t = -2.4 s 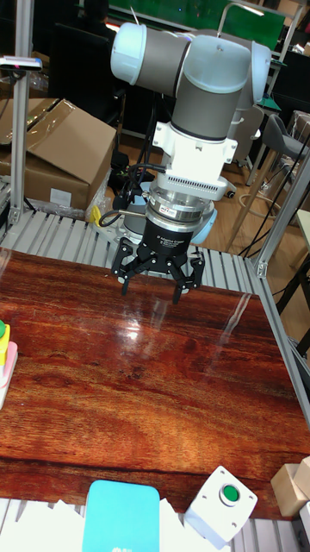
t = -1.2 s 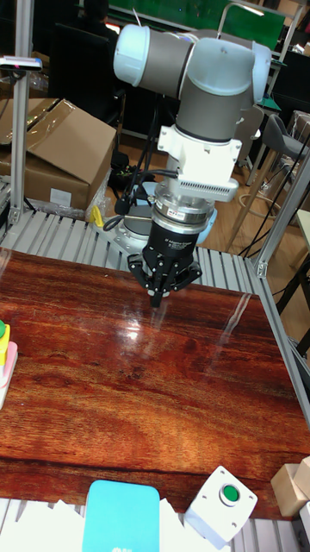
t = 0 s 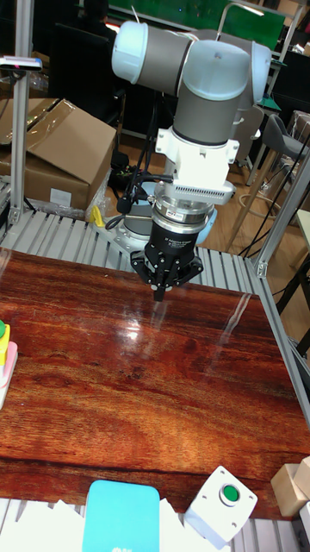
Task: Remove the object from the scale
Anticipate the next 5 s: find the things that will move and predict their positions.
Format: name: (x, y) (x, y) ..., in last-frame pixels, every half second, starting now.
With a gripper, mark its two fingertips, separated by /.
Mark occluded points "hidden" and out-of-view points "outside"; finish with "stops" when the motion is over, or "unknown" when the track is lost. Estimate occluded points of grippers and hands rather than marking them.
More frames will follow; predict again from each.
black two-finger gripper: (156, 300)/(160, 301) (157, 300)/(162, 300) (151, 300)/(159, 300) (135, 299)/(149, 300) (115, 300)/(133, 301) (91, 300)/(111, 301) (67, 301)/(89, 302) outside outside outside outside

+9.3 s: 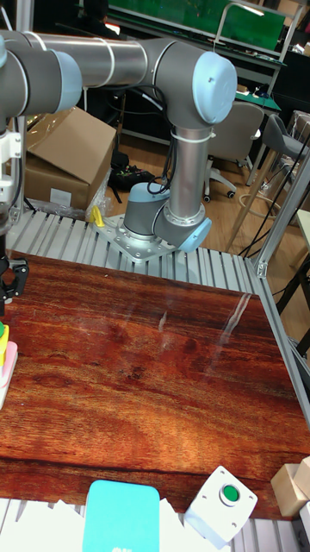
black two-finger gripper: (0, 314)/(2, 315) (0, 314)/(4, 316) (0, 314)/(5, 316) (0, 314)/(4, 316) (0, 316)/(4, 318) (0, 320)/(5, 322) (0, 323)/(6, 325) (0, 327)/(6, 329) (0, 330)/(7, 332) stops

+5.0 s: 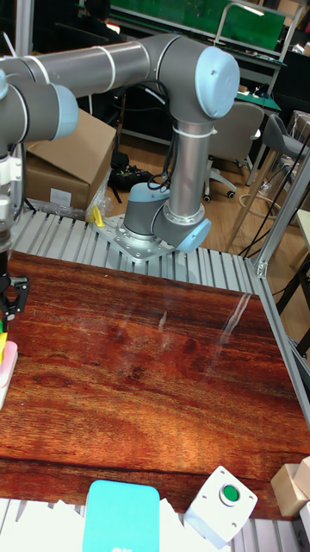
yellow and white box with green push button: (0, 346) (13, 334) (31, 328) (61, 328) (91, 328) (114, 333) (124, 342) (129, 352) (134, 361) stops
black two-finger gripper: (0, 330)/(5, 332) (0, 319)/(29, 320) (13, 314)/(51, 315) (45, 314)/(82, 315) (77, 314)/(114, 315) (101, 318)/(136, 320) (111, 328)/(146, 329) (115, 338)/(151, 339) (119, 346)/(155, 346) (108, 332)/(137, 332) (98, 318)/(118, 318)

